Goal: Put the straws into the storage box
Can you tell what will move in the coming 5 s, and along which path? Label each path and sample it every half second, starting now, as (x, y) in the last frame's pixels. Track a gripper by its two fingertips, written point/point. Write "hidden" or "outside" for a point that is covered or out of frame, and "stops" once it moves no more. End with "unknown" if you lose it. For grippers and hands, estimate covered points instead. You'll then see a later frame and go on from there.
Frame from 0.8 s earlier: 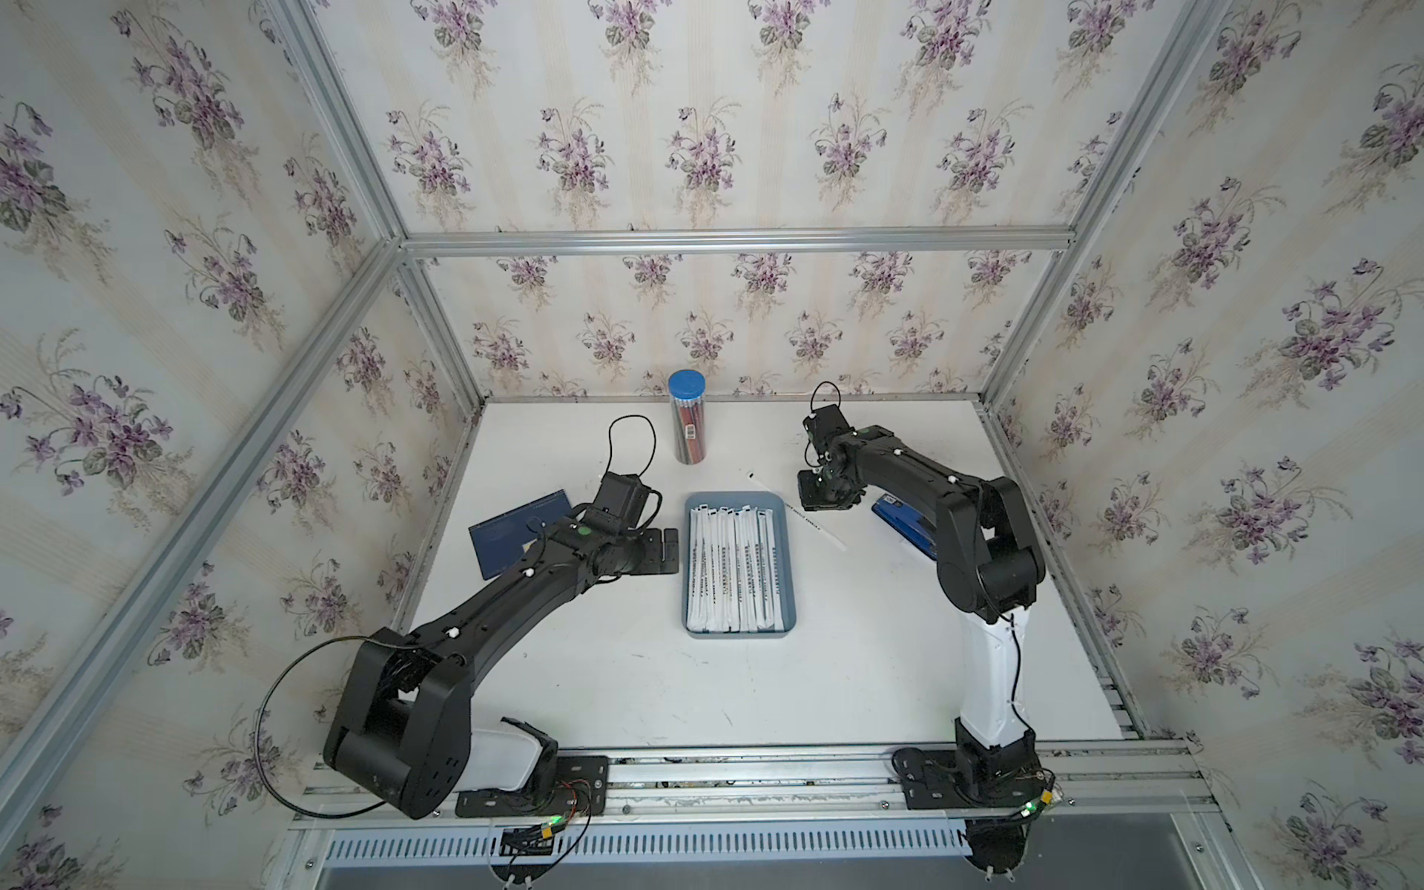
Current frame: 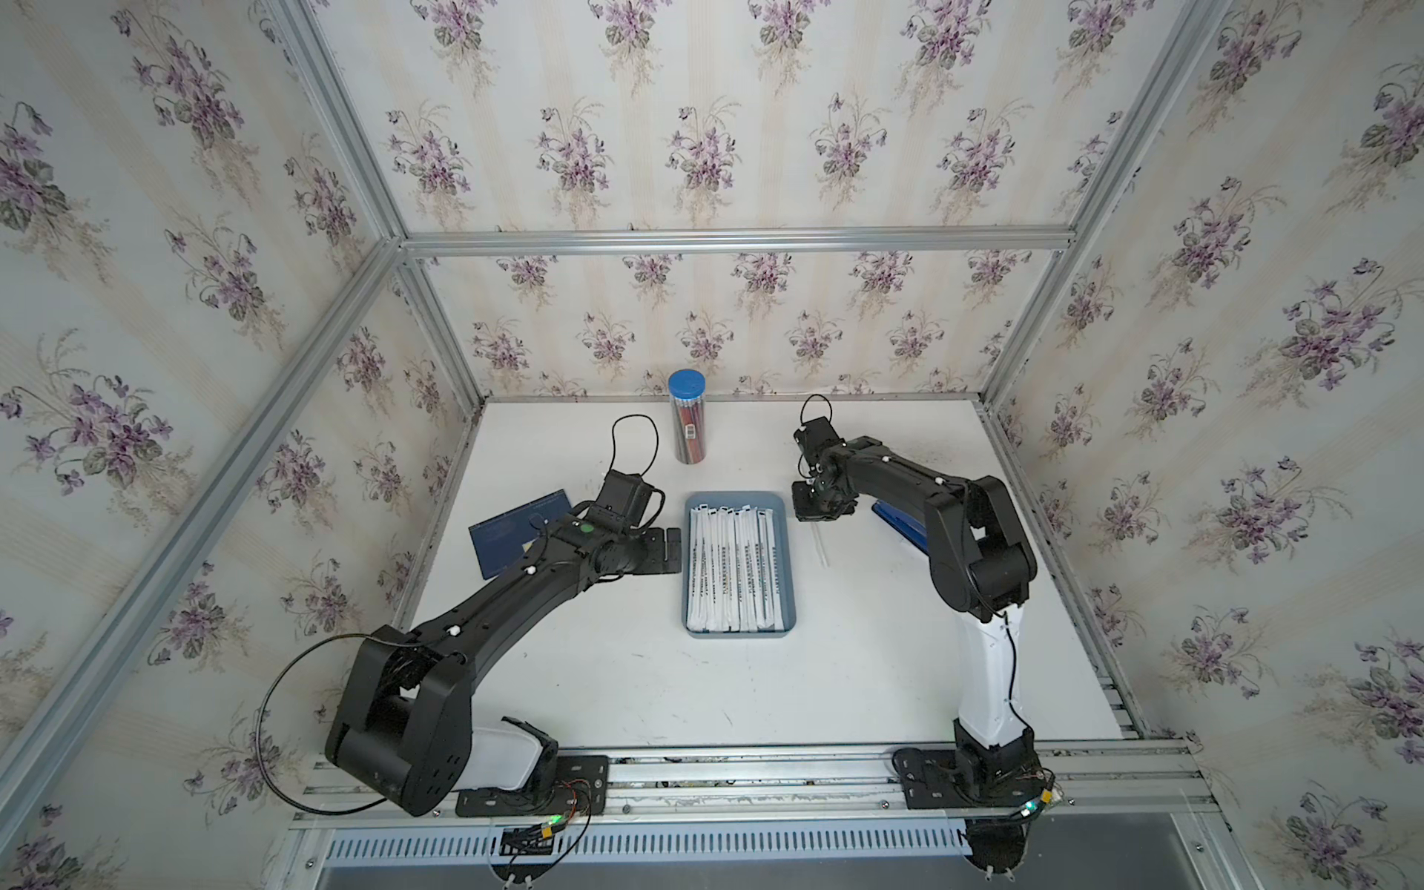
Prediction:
white paper-wrapped straw: (810, 512) (776, 531) (750, 554) (748, 566) stops
white paper-wrapped straw: (970, 587) (970, 587) (970, 587) (970, 587) (970, 587) (970, 587) (970, 587) (969, 587) (969, 587) (964, 588) (914, 601)
robot's right gripper: (808, 515)/(812, 515) (767, 535)/(770, 535) (735, 571)/(737, 571) (734, 565)/(744, 568) (839, 520)/(850, 525) (926, 544)/(950, 559) (934, 558)/(956, 577) (924, 565)/(944, 586) (947, 557)/(966, 581) (951, 564)/(969, 588) (902, 587)/(923, 606)

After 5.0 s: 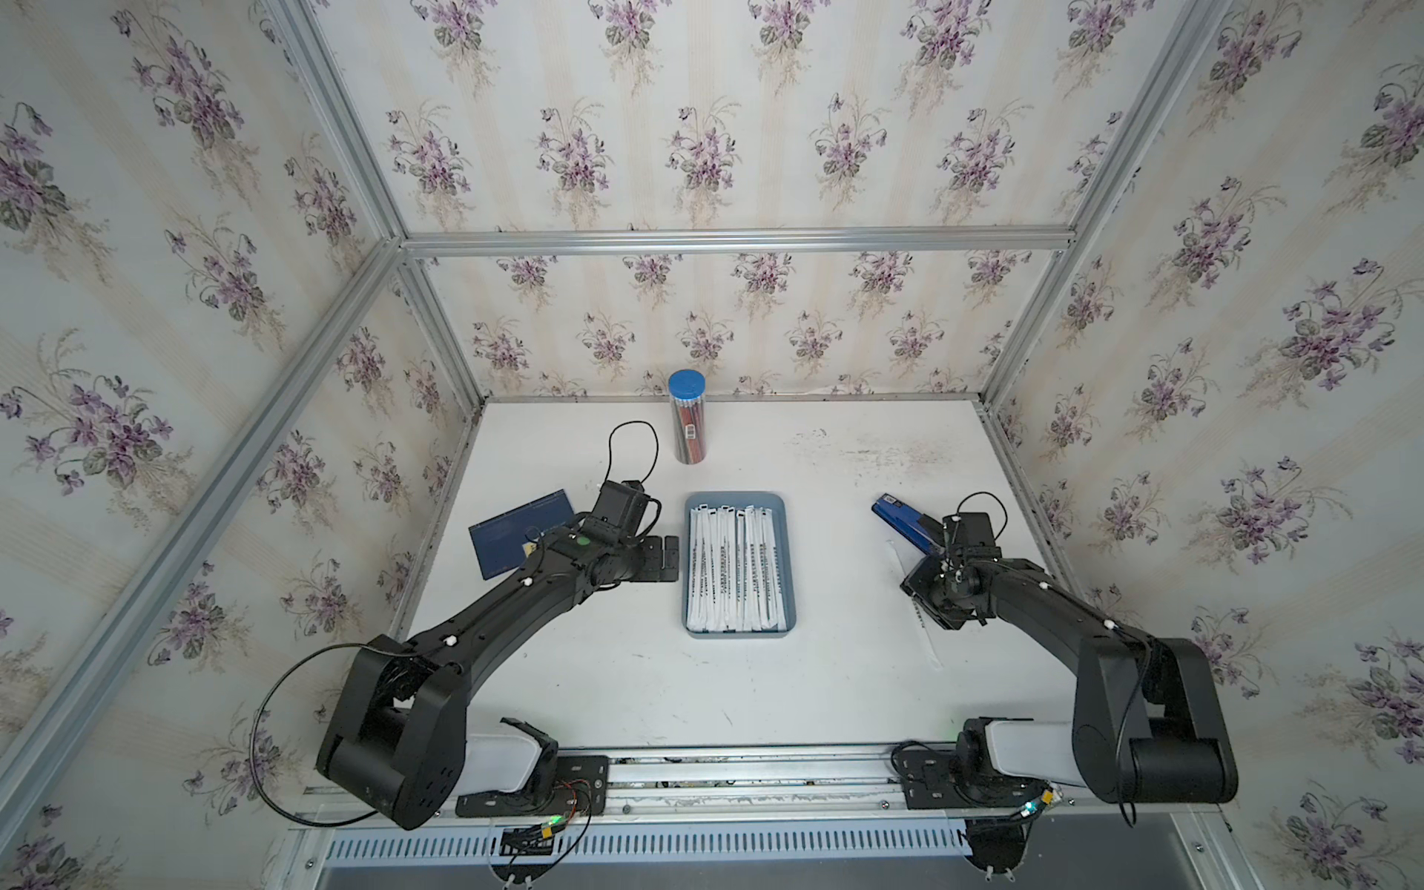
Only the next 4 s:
white paper-wrapped straw: (914, 601) (912, 599) (860, 592) (776, 561) (759, 564) stops
robot's left gripper: (624, 559)/(677, 559) (623, 560)/(676, 560) (619, 558)/(672, 557) (615, 558)/(670, 557) (613, 556)/(667, 555) (574, 541)/(634, 537) (484, 542)/(543, 526) (513, 533)/(568, 524) (529, 520)/(584, 517)
robot's right gripper: (903, 587)/(924, 607) (904, 595)/(913, 599) (862, 585)/(867, 586) (769, 536)/(774, 536) (760, 559)/(767, 560) (794, 520)/(826, 521) (921, 505)/(977, 521) (916, 513)/(970, 525) (909, 506)/(963, 513)

